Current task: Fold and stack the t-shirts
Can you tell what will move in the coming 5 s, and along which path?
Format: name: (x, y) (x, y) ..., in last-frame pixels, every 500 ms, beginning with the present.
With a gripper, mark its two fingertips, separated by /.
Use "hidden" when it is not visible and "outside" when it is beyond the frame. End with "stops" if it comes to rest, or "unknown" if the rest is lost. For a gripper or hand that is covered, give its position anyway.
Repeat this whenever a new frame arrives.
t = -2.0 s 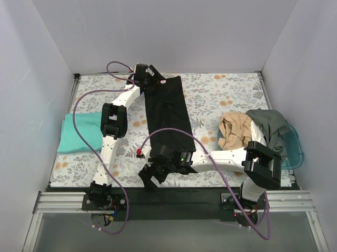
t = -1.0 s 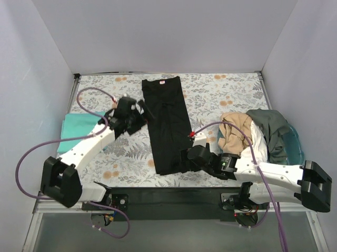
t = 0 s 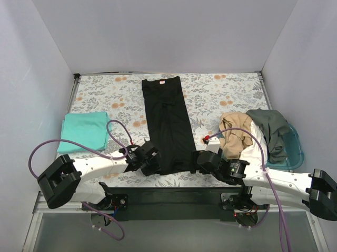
black t-shirt: (168, 126) (168, 126) (166, 128) (166, 131) (165, 127) (165, 117) (165, 114) stops
robot's left gripper: (156, 172)/(160, 170) (156, 171)/(157, 170) (150, 173)/(151, 172) (147, 176)/(147, 175) (151, 164)/(152, 163) (151, 134)/(152, 133) (150, 119)/(151, 118) (148, 114)/(148, 113) (141, 118)/(154, 109) (138, 132)/(152, 122) (146, 137)/(157, 126)
robot's right gripper: (190, 165)/(207, 163) (191, 166)/(205, 164) (186, 170)/(193, 168) (186, 175)/(186, 175) (184, 163)/(184, 163) (184, 134)/(184, 134) (182, 116)/(182, 116) (182, 111)/(182, 111) (174, 112)/(189, 110) (168, 119)/(181, 115) (155, 117)/(167, 115)

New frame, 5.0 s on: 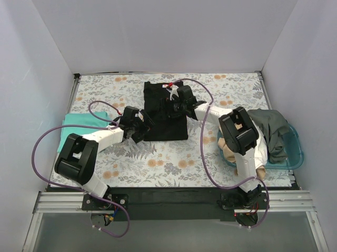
black t-shirt: (165, 112) (165, 112) (165, 112) (165, 112) (165, 113) (166, 129) (167, 148) (166, 140) (166, 136) (165, 132) (167, 128)
robot's left gripper: (146, 137)/(157, 126) (146, 137)/(157, 126) (139, 140)/(151, 128) (144, 140)/(147, 137) (146, 139)/(147, 138) (143, 156)/(144, 155) (141, 175)/(142, 174) (138, 156)/(138, 155) (141, 136)/(141, 135) (141, 116)/(142, 116) (144, 110)/(146, 109)
robot's right gripper: (155, 117)/(166, 115) (157, 101)/(168, 99) (175, 116)/(188, 113) (182, 136)/(191, 136) (183, 138)/(183, 138) (185, 157)/(185, 157) (187, 180)/(187, 180) (184, 157)/(184, 157) (189, 140)/(189, 140) (188, 126)/(188, 126) (187, 118)/(187, 118)

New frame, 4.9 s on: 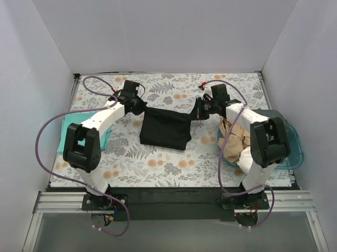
black t-shirt: (166, 128) (167, 129) (167, 129) (168, 129) (160, 132) (140, 136) (119, 133) (98, 129) (95, 126) (92, 128) (90, 129)
robot's left gripper: (145, 109)/(145, 109) (139, 115)/(149, 104) (141, 128)/(154, 119) (148, 126)/(155, 123) (146, 130)/(147, 130) (121, 131)/(122, 131) (103, 121)/(104, 121) (91, 111)/(92, 111) (90, 106)/(91, 107) (79, 114)/(80, 114) (71, 117)/(73, 117)
robot's right gripper: (187, 119)/(187, 119) (183, 111)/(194, 113) (182, 133)/(194, 129) (194, 143)/(208, 139) (198, 147)/(212, 143) (200, 148)/(214, 144) (201, 147)/(216, 143) (201, 145)/(216, 141) stops

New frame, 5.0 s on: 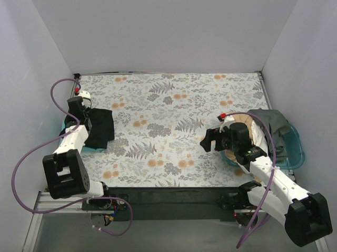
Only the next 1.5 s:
robot's left gripper: (71, 118)/(72, 118) (55, 120)/(74, 119) (65, 93)/(83, 83) (116, 126)/(131, 116)

